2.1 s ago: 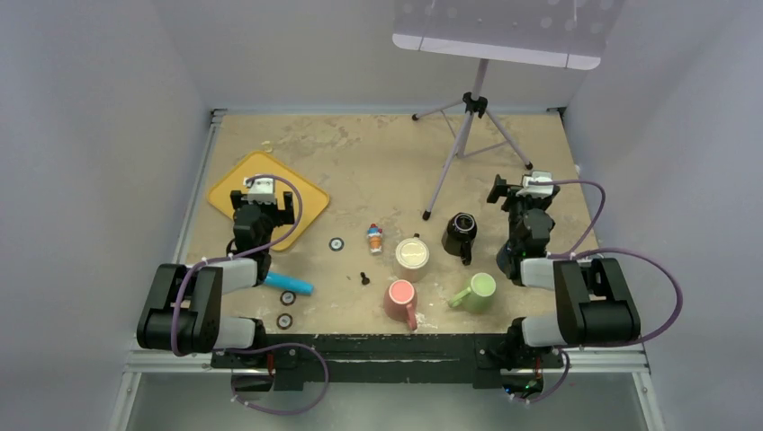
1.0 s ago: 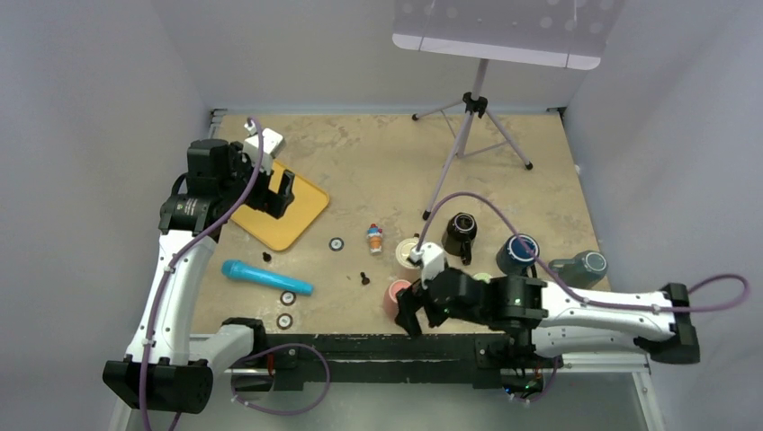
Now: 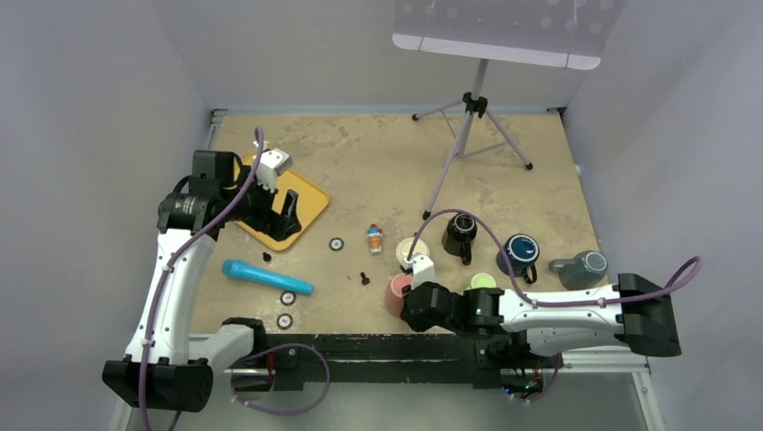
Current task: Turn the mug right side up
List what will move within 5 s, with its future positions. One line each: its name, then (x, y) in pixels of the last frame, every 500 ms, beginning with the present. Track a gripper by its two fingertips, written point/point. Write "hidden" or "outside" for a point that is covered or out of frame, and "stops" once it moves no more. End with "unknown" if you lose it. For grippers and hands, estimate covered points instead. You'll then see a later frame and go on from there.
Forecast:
pink mug: (402, 298) (370, 197) (333, 172) (314, 166) (260, 155) (255, 161) (254, 168) hidden hidden hidden (253, 168)
cream mug with black handle: (411, 258) (411, 258) (411, 258) (411, 258) (411, 258) (411, 258) (411, 258) (411, 258) (411, 258) (414, 270) (410, 286)
robot's left gripper: (273, 209)/(301, 226) (294, 189)/(314, 214) (311, 177)/(320, 191) (316, 181)/(316, 182) (266, 158)/(268, 159) (256, 164)/(257, 165) (257, 171)/(264, 178) (234, 133)/(256, 151) (254, 188)/(275, 208) (262, 192)/(282, 213) (263, 196)/(282, 217)
robot's right gripper: (403, 314)/(405, 313) (363, 215)/(365, 213) (330, 204)/(331, 201) (311, 201)/(318, 183) (333, 196)/(362, 176) (362, 212)/(392, 191) (385, 216)/(418, 200) (407, 214)/(439, 212) (413, 232)/(437, 232) (408, 248)/(421, 248) (394, 270)/(410, 266)

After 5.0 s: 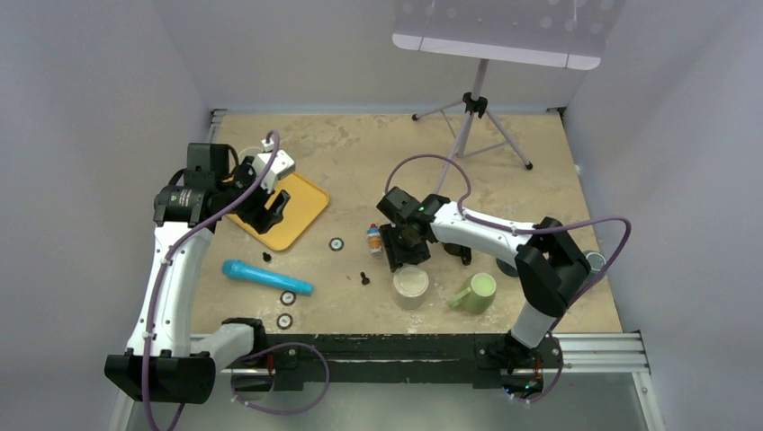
cream mug with black handle: (410, 286) (408, 288) (408, 288) (412, 287) (388, 223) (361, 192) (352, 192) (258, 193) (241, 198) (275, 197) (278, 192)
robot's left gripper: (262, 196)/(282, 217) (264, 200)/(283, 222) (266, 205)/(284, 227) (267, 208)/(285, 228) (292, 192)/(307, 224) (336, 183)/(339, 214) (348, 206)/(348, 207) (265, 197)/(266, 198) (249, 205)/(250, 206) (286, 201)/(287, 202) (280, 190)/(294, 206)
robot's right gripper: (394, 269)/(411, 265) (378, 269)/(401, 260) (384, 268)/(405, 258) (400, 271)/(403, 269) (394, 192)/(396, 190) (366, 168)/(368, 165) (353, 164)/(355, 161) (357, 171)/(392, 160) (376, 185)/(413, 176) (403, 184)/(439, 181) (442, 221)/(478, 222)

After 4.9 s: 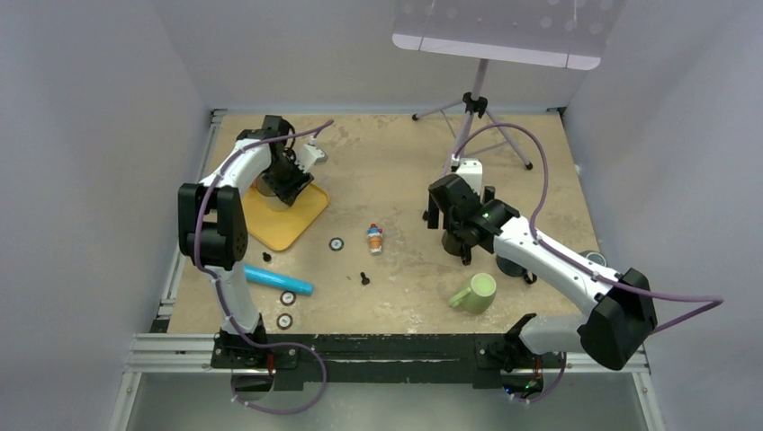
black mug: (459, 237) (459, 237) (459, 237) (418, 208) (380, 166) (358, 159) (322, 157) (219, 191) (219, 181) (223, 181) (225, 184)
robot's left gripper: (282, 192)/(292, 205) (277, 166)/(295, 188) (276, 175)/(294, 196) (287, 177)/(308, 203) (317, 169)/(326, 198) (331, 166)/(336, 181) (325, 168)/(327, 169) (219, 202)/(221, 203) (216, 180)/(218, 181) (232, 186)/(234, 187) (221, 177)/(236, 184)
robot's right gripper: (439, 215)/(475, 216) (451, 248)/(480, 251) (460, 247)/(463, 247) (418, 229)/(422, 228) (368, 190)/(370, 188) (348, 186)/(349, 183) (325, 187)/(342, 170) (351, 193)/(379, 179) (362, 200)/(393, 186) (369, 202)/(401, 189) (394, 200)/(429, 194)

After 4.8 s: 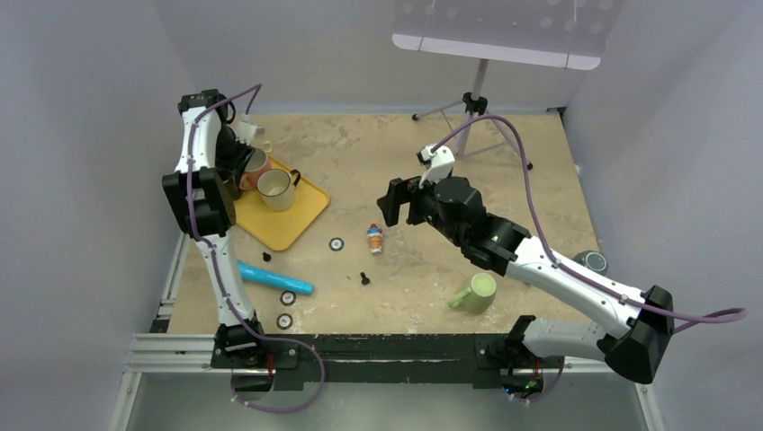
light green mug: (476, 293) (476, 293) (476, 293) hidden hidden hidden hidden (356, 160) (331, 158) (314, 161) (263, 188)
robot's left gripper: (228, 184)/(238, 188) (205, 158)/(226, 168) (239, 188)/(260, 201) (257, 194)/(276, 209) (261, 195)/(280, 210) (263, 196)/(281, 212) (275, 202)/(291, 221) (302, 190)/(310, 224) (297, 165)/(307, 201) (305, 185)/(305, 186) (266, 186)/(268, 187)
robot's right gripper: (379, 200)/(413, 189) (437, 217)/(472, 221) (443, 249)/(480, 255) (446, 300)/(472, 303) (465, 278)/(484, 286) (477, 282)/(480, 283) (415, 249)/(418, 249) (341, 192)/(344, 191) (318, 194)/(320, 191) (305, 200)/(307, 197) (334, 193)/(368, 181)

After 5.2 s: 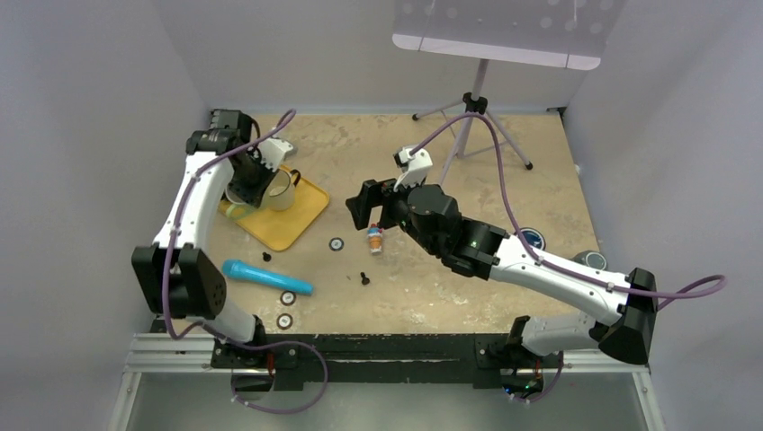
dark blue mug: (523, 250) hidden hidden (520, 251) (505, 258) (485, 269) (482, 268) (476, 266) (474, 265) (415, 206) (353, 192)
robot's left gripper: (257, 203)/(258, 204) (247, 206)/(248, 207) (243, 200)/(257, 210) (246, 191)/(270, 208) (255, 192)/(278, 211) (257, 192)/(280, 212) (261, 195)/(284, 215) (264, 196)/(286, 217) (265, 197)/(286, 217) (285, 198)/(300, 229) (310, 188)/(314, 218)
robot's right gripper: (348, 200)/(383, 189) (389, 193)/(425, 191) (455, 190)/(490, 202) (530, 198)/(554, 225) (472, 215)/(497, 230) (470, 206)/(498, 229) (509, 250)/(515, 281) (495, 260)/(497, 283) (487, 250)/(488, 253) (416, 178)/(417, 178) (352, 166)/(352, 164)

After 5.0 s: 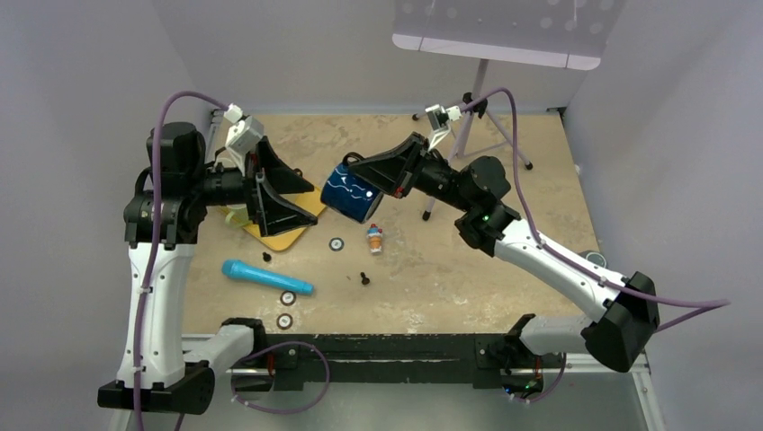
dark blue mug: (352, 192) (329, 193) (301, 199) (276, 213) (266, 215) stops
robot's left gripper: (314, 187)/(317, 217) (335, 214)/(335, 215) (286, 223)/(287, 225) (278, 224)/(279, 225) (270, 222)/(271, 224) (263, 208)/(275, 222) (268, 204)/(280, 221) (270, 205)/(282, 223) (272, 206)/(283, 223) (271, 200)/(283, 217) (272, 200)/(284, 217)
robot's right gripper: (350, 166)/(350, 165) (334, 170)/(334, 167) (372, 156)/(403, 158) (405, 181)/(440, 187) (433, 171)/(466, 183) (522, 189)/(548, 217) (550, 232)/(556, 263) (553, 238)/(552, 268) (573, 241)/(570, 273) (577, 245)/(577, 256) (572, 239)/(573, 243)

